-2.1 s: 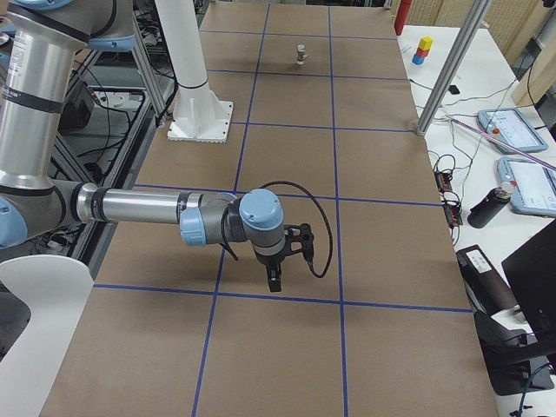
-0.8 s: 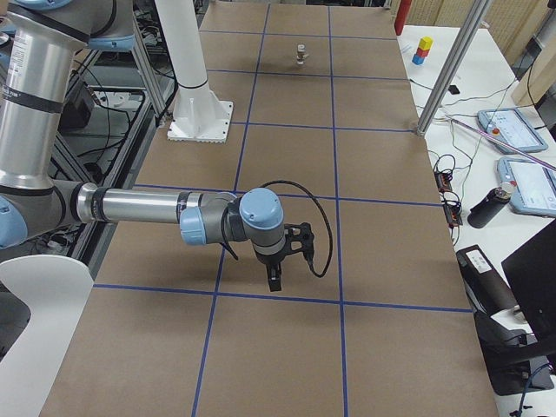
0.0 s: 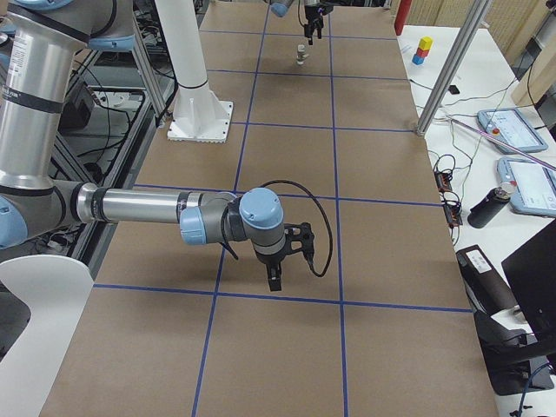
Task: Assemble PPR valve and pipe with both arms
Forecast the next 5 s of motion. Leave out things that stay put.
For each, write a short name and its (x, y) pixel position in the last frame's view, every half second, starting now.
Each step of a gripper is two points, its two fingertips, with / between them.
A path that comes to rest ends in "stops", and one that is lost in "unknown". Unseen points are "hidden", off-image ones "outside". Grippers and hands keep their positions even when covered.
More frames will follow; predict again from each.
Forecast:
white and brass PPR valve: (301, 55) (301, 55) (301, 55) (300, 54) (300, 52) (299, 51) (300, 61) (302, 76) (302, 91) (300, 106) (300, 113)
robot's left gripper: (318, 40)/(310, 46) (310, 47)/(301, 54) (306, 48)/(298, 54) (304, 50)/(296, 56) (302, 53)/(297, 57) (300, 50)/(296, 53) (305, 52)/(302, 55) (305, 70)/(302, 74) (305, 94)/(304, 99) (303, 106)/(301, 112) (301, 112)/(299, 117)

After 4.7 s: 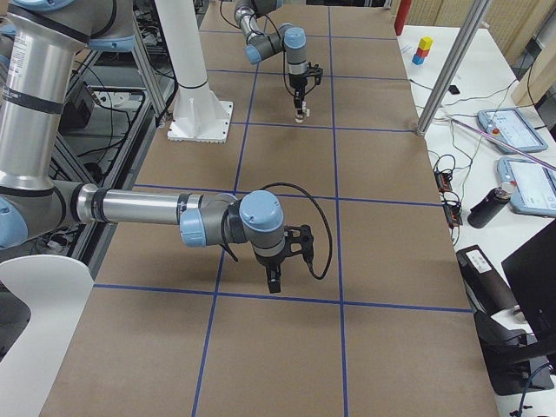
robot's left gripper: (301, 109)/(300, 114) (301, 113)/(299, 118) (300, 113)/(297, 121) (301, 105)/(297, 116) (305, 77)/(299, 87) (318, 60)/(310, 70) (329, 38)/(319, 48) (327, 31)/(317, 40) (324, 27)/(314, 36) stops
robot's right gripper: (275, 256)/(277, 286) (275, 256)/(277, 286) (275, 256)/(277, 286) (275, 256)/(278, 285) (278, 247)/(281, 277) (281, 252)/(284, 283) (287, 245)/(290, 275) (289, 226)/(295, 253) (278, 221)/(285, 247) (273, 220)/(280, 243) (283, 221)/(290, 241)

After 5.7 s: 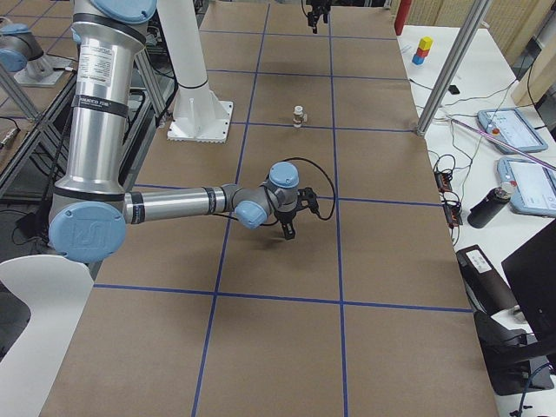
small metal pipe fitting: (289, 230) (290, 230) (296, 205) (306, 164) (313, 126) (306, 109) (300, 95) (301, 97) (301, 100) stops
robot's left gripper: (324, 25)/(314, 34) (324, 25)/(314, 34) (324, 24)/(315, 33) (328, 5)/(320, 16) outside outside stops
robot's right gripper: (283, 224)/(288, 237) (285, 227)/(287, 233) (292, 218)/(294, 224) (312, 177)/(313, 183) (310, 120)/(310, 125) (302, 94)/(301, 98) (298, 92)/(297, 95) (300, 95)/(298, 99) (300, 97)/(299, 101) stops

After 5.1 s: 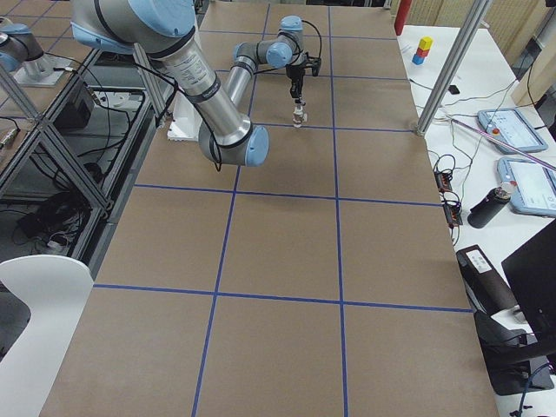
robot's right gripper: (299, 100)/(297, 104) (299, 101)/(297, 105) (299, 101)/(297, 105) (299, 101)/(298, 105) (299, 101)/(298, 105) (299, 101)/(298, 105) (299, 101)/(298, 105) (299, 101)/(298, 105) (300, 98)/(297, 108) (305, 93)/(301, 105) (319, 94)/(316, 109)

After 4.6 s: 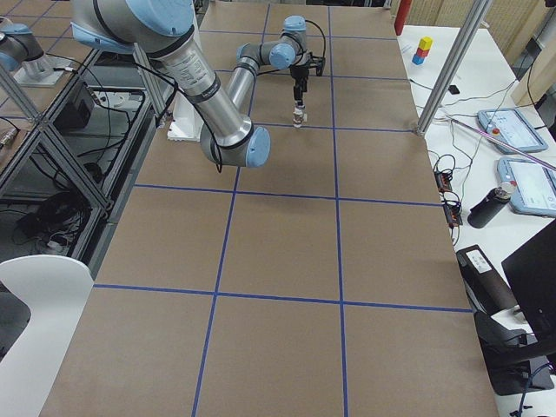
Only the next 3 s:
robot's right gripper: (306, 91)/(302, 104) (322, 97)/(320, 112) (332, 148)/(338, 166) (312, 216)/(319, 240) (271, 271)/(271, 301) (260, 283)/(258, 313) (258, 284)/(254, 315)

